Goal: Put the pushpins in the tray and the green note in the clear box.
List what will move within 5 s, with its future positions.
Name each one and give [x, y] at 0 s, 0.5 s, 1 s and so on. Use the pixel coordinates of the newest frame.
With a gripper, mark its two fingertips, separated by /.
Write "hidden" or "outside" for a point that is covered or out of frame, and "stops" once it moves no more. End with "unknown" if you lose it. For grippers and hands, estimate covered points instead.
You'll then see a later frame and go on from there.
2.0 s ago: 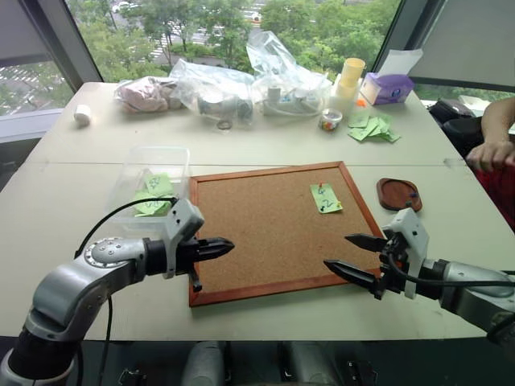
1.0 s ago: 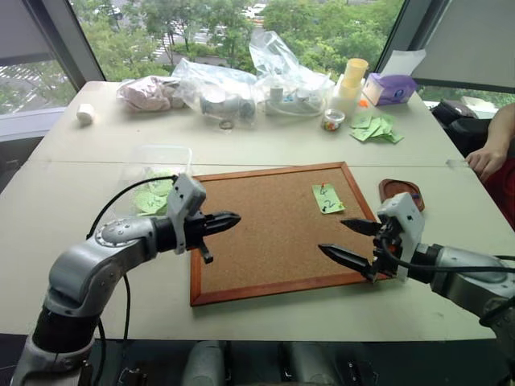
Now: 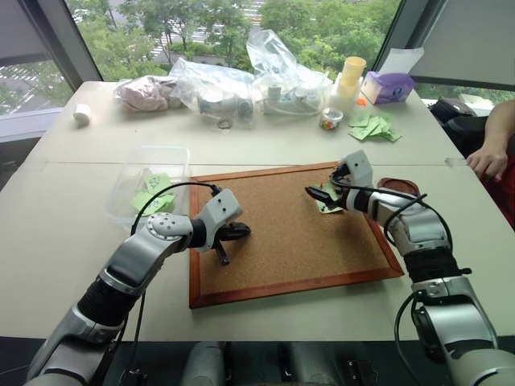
red pushpin: [321, 185] [320, 184] [320, 181] hidden hidden [383, 191] [381, 191] hidden hidden hidden hidden
left gripper: [250, 229]/[250, 232] [250, 229]/[250, 233] [249, 230]/[249, 234] [247, 232]/[247, 236] [246, 232]/[246, 236] [246, 232]/[246, 236] [246, 233]/[246, 236] [246, 233]/[246, 236] [246, 233]/[246, 236] [249, 236]/[249, 239] [245, 242]/[244, 245]
right gripper: [305, 188]/[331, 175] [316, 180]/[320, 178] [322, 173]/[325, 172] [350, 163]/[353, 161] [380, 183]/[383, 182] [381, 182]/[394, 177] [369, 179]/[393, 171] [328, 198]/[355, 188] [330, 202]/[339, 198] [337, 197]/[341, 195] [345, 187]/[348, 185]

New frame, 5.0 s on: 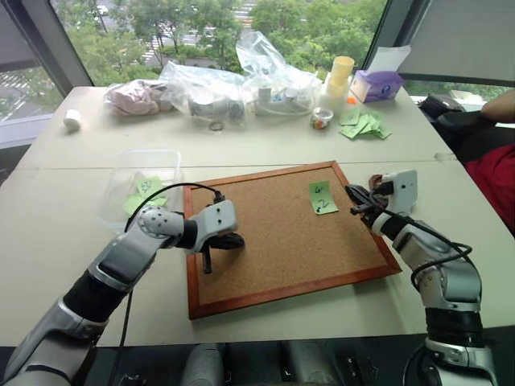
green note: [323, 198] [316, 197] [321, 196] [319, 195] [319, 195] [319, 195] [320, 193] [331, 178] [331, 170] [327, 164] [323, 160]
left gripper: [245, 242]/[244, 245] [236, 239]/[235, 242] [245, 235]/[244, 238] [247, 236]/[246, 239] [249, 235]/[248, 238] [251, 234]/[250, 237] [248, 235]/[247, 238] [245, 239]/[244, 243] [269, 220]/[269, 223] [311, 186]/[311, 189] [337, 163]/[337, 166]
right gripper: [345, 187]/[348, 185] [383, 173]/[386, 171] [381, 183]/[385, 181] [365, 184]/[388, 177] [337, 193]/[361, 184] [314, 206]/[323, 202] [312, 206]/[315, 203] [319, 190]/[323, 189] [320, 185]/[323, 183] [317, 182]/[320, 180] [312, 179]/[315, 177]

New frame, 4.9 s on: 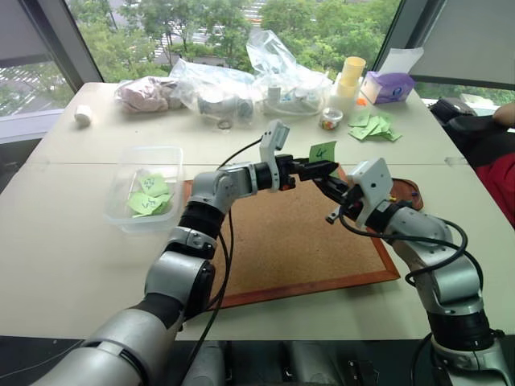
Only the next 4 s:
green note: [323, 160] [321, 162] [306, 179] [295, 186] [295, 191] [294, 196] [255, 152] [169, 169] [145, 190]
left gripper: [339, 163]/[338, 166] [332, 161]/[332, 163] [313, 175]/[313, 178] [307, 184]/[307, 187] [307, 189]/[306, 192] [306, 195]/[305, 197] [264, 147]/[264, 149] [169, 165]/[172, 167] [124, 171]/[156, 173]
right gripper: [313, 179]/[316, 177] [309, 179]/[311, 177] [310, 173]/[312, 171] [394, 181]/[397, 179] [391, 183]/[396, 180] [388, 184]/[396, 181] [353, 173]/[381, 158] [288, 219]/[301, 185] [277, 228]/[288, 193]

